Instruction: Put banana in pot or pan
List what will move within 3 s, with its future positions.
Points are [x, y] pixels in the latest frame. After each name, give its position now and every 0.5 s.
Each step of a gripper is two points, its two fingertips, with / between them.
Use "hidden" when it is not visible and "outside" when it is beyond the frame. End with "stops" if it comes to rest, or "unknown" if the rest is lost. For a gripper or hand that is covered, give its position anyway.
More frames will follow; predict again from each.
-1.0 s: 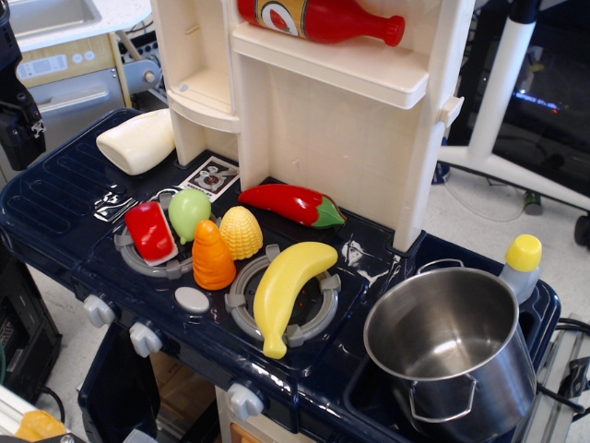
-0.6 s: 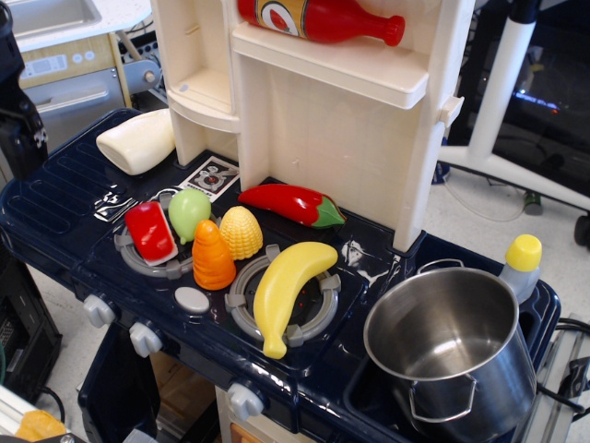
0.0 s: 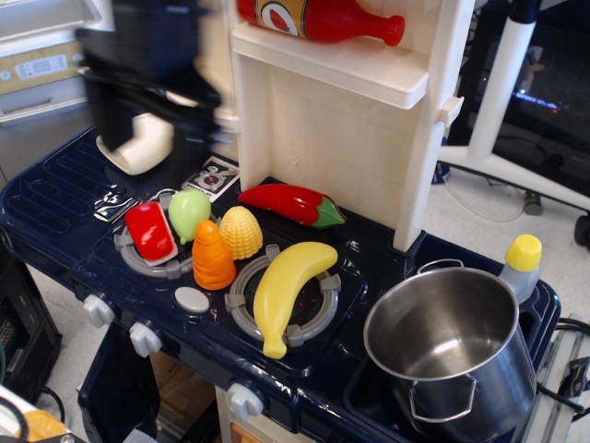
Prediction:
yellow toy banana: [287, 289] [287, 289] [287, 289] [289, 289] [292, 289] [344, 270] [404, 261]
black robot gripper: [112, 151]/[182, 185] [223, 191]/[302, 227] [234, 246]/[309, 281] [245, 283]/[312, 311] [253, 313]/[307, 329] [309, 297]/[369, 306] [369, 295]/[434, 290]

